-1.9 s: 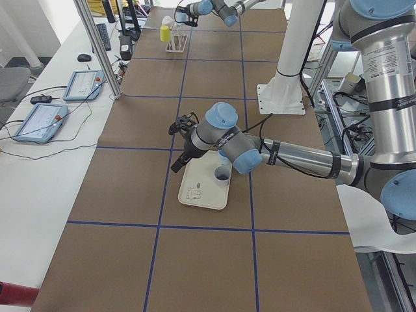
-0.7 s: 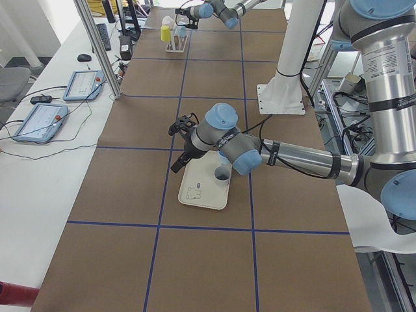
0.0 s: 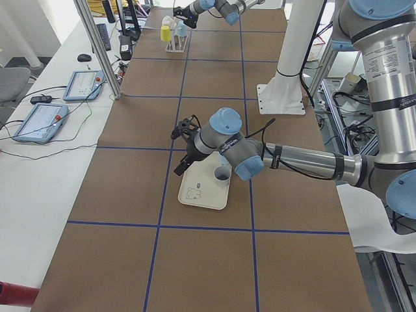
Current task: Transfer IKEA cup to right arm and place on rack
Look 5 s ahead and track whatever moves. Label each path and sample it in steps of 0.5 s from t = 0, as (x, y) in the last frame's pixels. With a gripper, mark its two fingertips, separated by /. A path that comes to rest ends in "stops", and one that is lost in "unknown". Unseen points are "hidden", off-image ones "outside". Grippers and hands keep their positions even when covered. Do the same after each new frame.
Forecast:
grey cup: (222, 176) (222, 176) (222, 176) (222, 176) (222, 176) (221, 175) (220, 174) (220, 174) (220, 174) (219, 173) (217, 161)
robot's left gripper: (176, 172)/(189, 157) (186, 173)/(197, 157) (199, 180)/(207, 164) (209, 185)/(217, 169) (213, 184)/(219, 173) (218, 182)/(220, 179) (220, 181)/(220, 181) (219, 182)/(222, 176) (216, 185)/(220, 176) (216, 182)/(218, 179) (218, 177)/(218, 177)
robot's right gripper: (186, 22)/(175, 17) (192, 34)/(182, 25) (199, 40)/(190, 32) (201, 41)/(193, 34) stops

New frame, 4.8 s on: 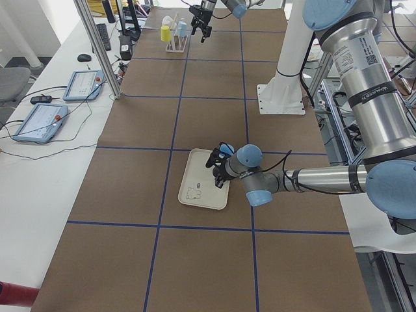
grey cup: (219, 172) (215, 149) (210, 126) (208, 102) (207, 78) (208, 62) (212, 60) stops
robot's left gripper: (217, 179)/(217, 179) (215, 171)/(215, 171) (209, 141)/(209, 141) (203, 95)/(203, 95) (206, 72)/(206, 72) (211, 69)/(211, 68) (214, 67)/(214, 67) (213, 68)/(213, 68) (216, 70)/(216, 69) stops
robot's right gripper: (202, 43)/(193, 36) (201, 44)/(192, 37) (201, 53)/(190, 48) (211, 62)/(198, 58) (222, 70)/(208, 67) (226, 70)/(211, 68) (226, 70)/(211, 67) (226, 69)/(211, 67) (225, 68)/(210, 65) stops

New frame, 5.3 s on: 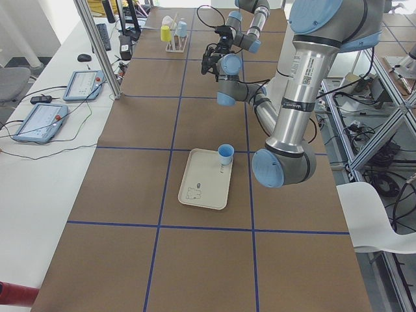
grey cup: (214, 61) (211, 60) (207, 58) (198, 45) (186, 26) (180, 13) (181, 11) (180, 14) (180, 18) (180, 21) (180, 25)
robot's left gripper: (217, 70)/(217, 69) (214, 75)/(216, 61) (200, 87)/(204, 70) (184, 125)/(194, 109) (179, 147)/(192, 133) stops
robot's right gripper: (222, 68)/(210, 66) (221, 69)/(210, 67) (216, 69)/(206, 66) (199, 59)/(190, 54) (187, 31)/(178, 25) (185, 10)/(176, 6) (185, 7)/(177, 5) (183, 15)/(175, 12) (184, 19)/(176, 16) (185, 19)/(177, 17) (185, 22)/(177, 20)

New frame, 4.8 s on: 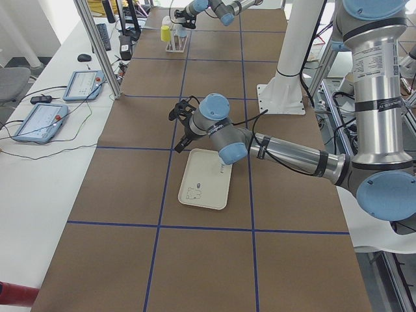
grey cup: (180, 23) (180, 27) (180, 31) stops
bright blue cup: hidden hidden hidden hidden hidden (226, 155) (225, 154) (223, 151) (221, 148) (218, 135) (214, 120)
robot's left gripper: (179, 148)/(192, 134) (179, 148)/(192, 134) (179, 148)/(192, 133) (180, 149)/(192, 134) (185, 153)/(196, 137) (197, 155)/(205, 139) (213, 159)/(218, 143) (220, 161)/(223, 146) (221, 157)/(221, 154) (218, 152)/(218, 152) (214, 129)/(214, 129)
robot's right gripper: (185, 21)/(177, 19) (186, 23)/(177, 22) (187, 24)/(177, 23) (184, 25)/(173, 23) (186, 34)/(175, 27) (193, 44)/(182, 34) (198, 50)/(188, 42) (202, 51)/(191, 45) (202, 52)/(191, 45) (202, 53)/(192, 46) (207, 60)/(195, 54)

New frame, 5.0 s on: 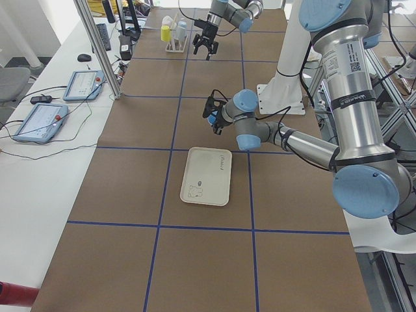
bright blue cup: (214, 119) (211, 78) (209, 69) (208, 65) (209, 66) (211, 67) (211, 67) (211, 66) (203, 57) (196, 49) (190, 38)
robot's left gripper: (214, 125)/(214, 125) (213, 84)/(213, 83) (211, 73)/(211, 72) (212, 74)/(212, 73) (214, 75)/(214, 75) (214, 78)/(214, 77) (214, 79)/(214, 78) (213, 81)/(213, 75) (200, 93)/(204, 77) (188, 124)/(196, 109) (178, 154)/(191, 140)
robot's right gripper: (207, 61)/(196, 56) (214, 73)/(201, 70) (222, 77)/(207, 75) (225, 77)/(210, 75) (225, 77)/(210, 74) (225, 76)/(210, 74) (225, 77)/(211, 74) (222, 77)/(211, 75) (218, 78)/(207, 76) (205, 70)/(196, 65) (196, 39)/(187, 33)

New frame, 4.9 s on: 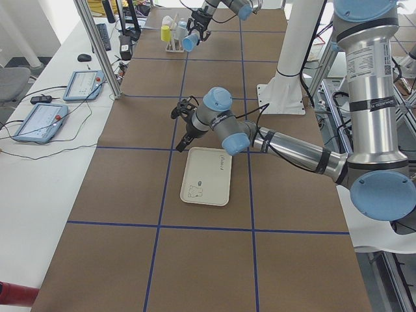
bright blue cup: (190, 42) (190, 23) (189, 10) (186, 9) (183, 8) (183, 10) (183, 12) (183, 15) (183, 17) (183, 20) (183, 21)
robot's left gripper: (179, 150)/(191, 136) (176, 160)/(190, 146) stops
robot's right gripper: (197, 45)/(189, 39) (194, 18)/(186, 13) (195, 8)/(187, 5) (192, 8)/(184, 7) (187, 8)/(179, 7) (187, 8)/(179, 8) (186, 9)/(179, 9) (187, 11)/(180, 11) (187, 12)/(180, 12) (188, 14)/(179, 15) (188, 15)/(178, 15)

